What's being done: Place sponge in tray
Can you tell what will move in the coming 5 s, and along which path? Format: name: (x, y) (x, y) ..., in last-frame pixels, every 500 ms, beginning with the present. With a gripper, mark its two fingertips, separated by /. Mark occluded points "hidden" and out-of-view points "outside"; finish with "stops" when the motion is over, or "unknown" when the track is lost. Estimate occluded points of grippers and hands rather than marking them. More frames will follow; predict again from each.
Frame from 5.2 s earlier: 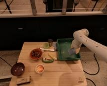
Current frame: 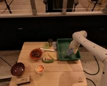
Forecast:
robot's right gripper: (72, 51)/(71, 51) (72, 51)/(71, 51) (72, 51)/(71, 51) (72, 52)/(71, 51) (72, 52)/(71, 51) (72, 52)/(71, 51) (72, 52)/(71, 51) (72, 52)/(71, 51) (72, 52)/(71, 51) (75, 54)/(68, 49) (76, 55)/(68, 48)

